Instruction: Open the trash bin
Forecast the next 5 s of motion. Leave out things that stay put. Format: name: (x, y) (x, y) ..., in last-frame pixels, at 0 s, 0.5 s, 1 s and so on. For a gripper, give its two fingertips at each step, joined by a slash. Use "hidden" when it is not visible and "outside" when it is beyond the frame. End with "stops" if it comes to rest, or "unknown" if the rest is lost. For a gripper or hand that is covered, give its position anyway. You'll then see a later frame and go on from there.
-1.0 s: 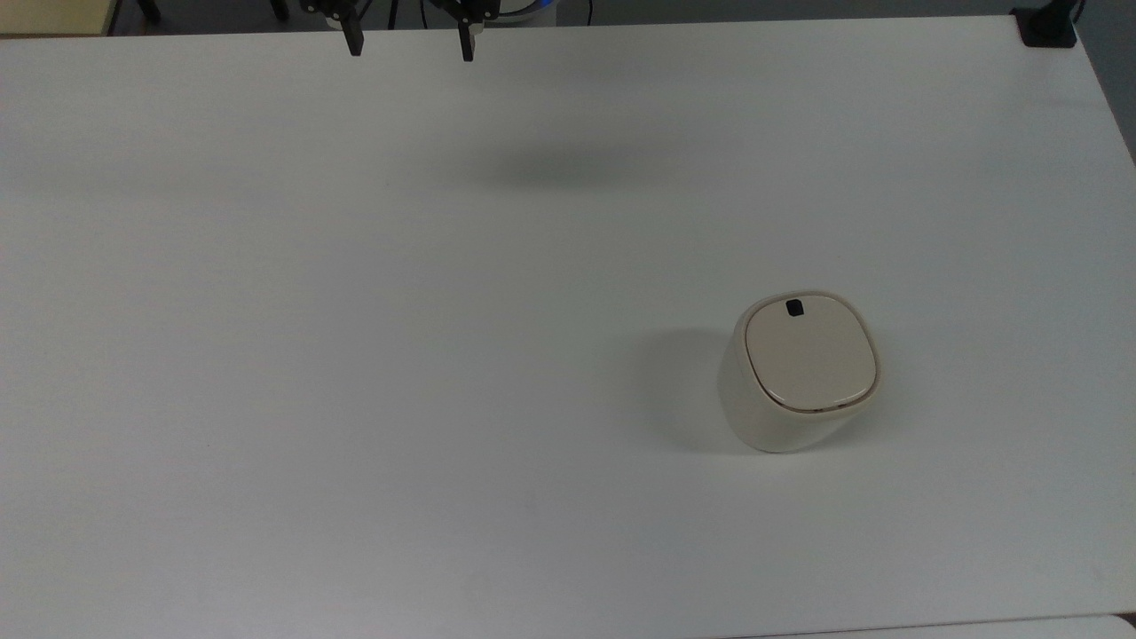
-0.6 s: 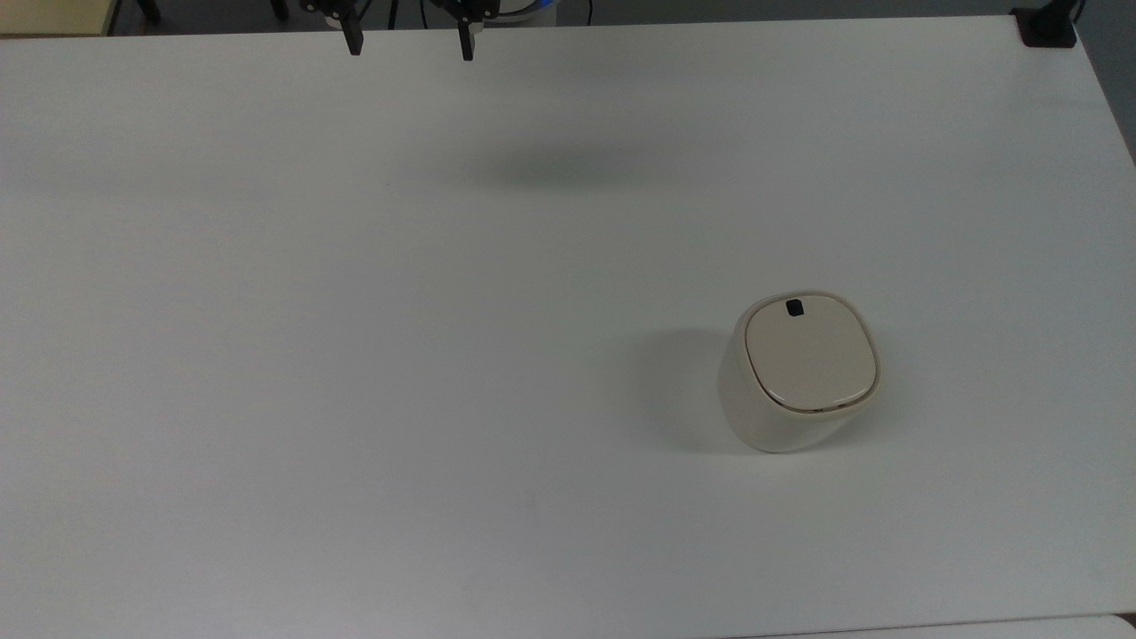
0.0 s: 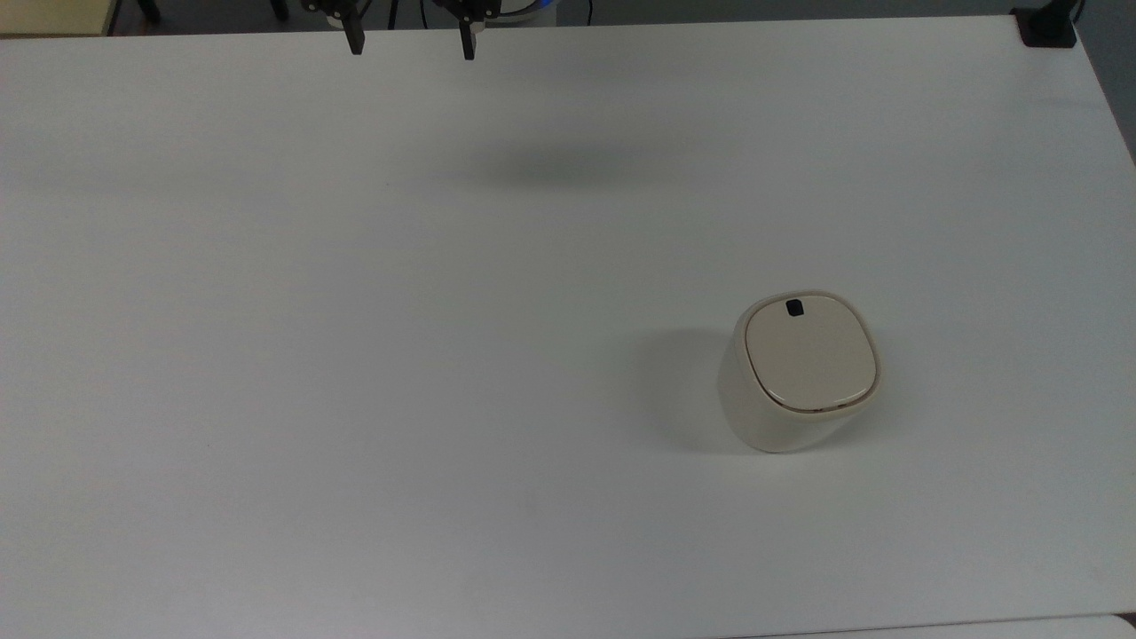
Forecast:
gripper: (363, 50)/(465, 54) (392, 63)/(493, 59) (521, 138)/(592, 129) (693, 221)/(698, 220) (785, 282)/(786, 282) (807, 305)/(808, 305) (807, 314)/(808, 314) (798, 286)/(799, 286) (696, 136)/(697, 136) (538, 36)/(543, 37) (417, 29)/(486, 29)

